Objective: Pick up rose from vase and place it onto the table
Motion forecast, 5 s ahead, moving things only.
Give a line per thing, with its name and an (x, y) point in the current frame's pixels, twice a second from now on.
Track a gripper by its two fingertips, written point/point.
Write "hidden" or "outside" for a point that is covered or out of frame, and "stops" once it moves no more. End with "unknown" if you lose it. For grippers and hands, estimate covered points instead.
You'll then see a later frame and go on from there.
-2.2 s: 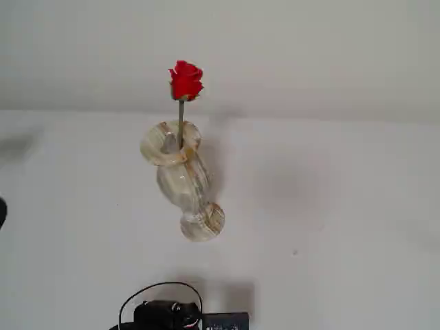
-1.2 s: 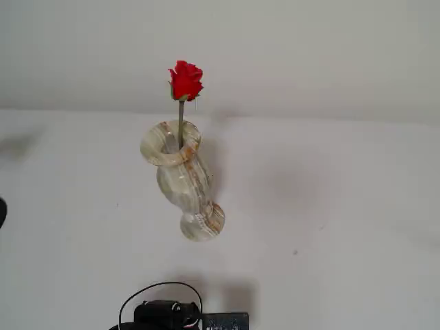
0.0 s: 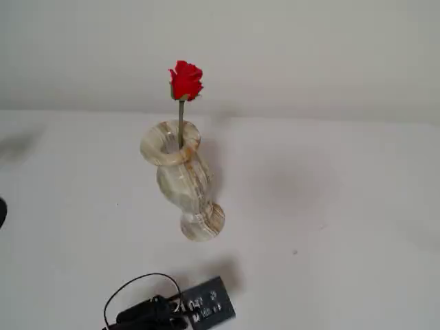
red rose with green stem: (183, 115) (183, 115) (183, 115) (183, 115) (189, 120) (200, 95) (237, 114) (279, 197) (277, 233) (285, 235) (286, 243)
black robot gripper: (167, 300)/(173, 303) (147, 235)/(172, 241) (158, 184)/(186, 191) (169, 134)/(199, 141) (191, 104)/(208, 108) (211, 63)/(223, 65) (254, 76)/(266, 78) (296, 170)/(306, 174) (286, 215)/(295, 219) (288, 224)/(298, 227) (288, 234)/(299, 238)

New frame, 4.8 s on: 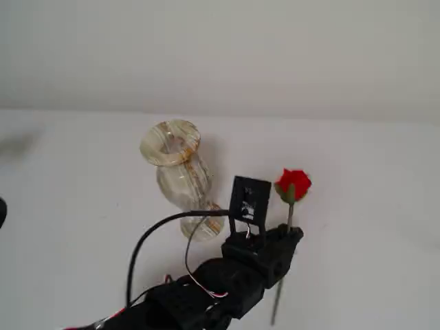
red rose with green stem: (288, 238) (285, 248) (286, 245) (278, 238) (279, 246) stops
black robot gripper: (289, 228)/(300, 231) (288, 240)/(299, 244) (288, 235)/(299, 239) (280, 229)/(290, 232) (266, 223)/(296, 230) (256, 202)/(289, 206) (223, 228)/(245, 233) (191, 255)/(201, 260) (174, 279)/(178, 283) (171, 287)/(175, 291) (171, 287)/(175, 291)

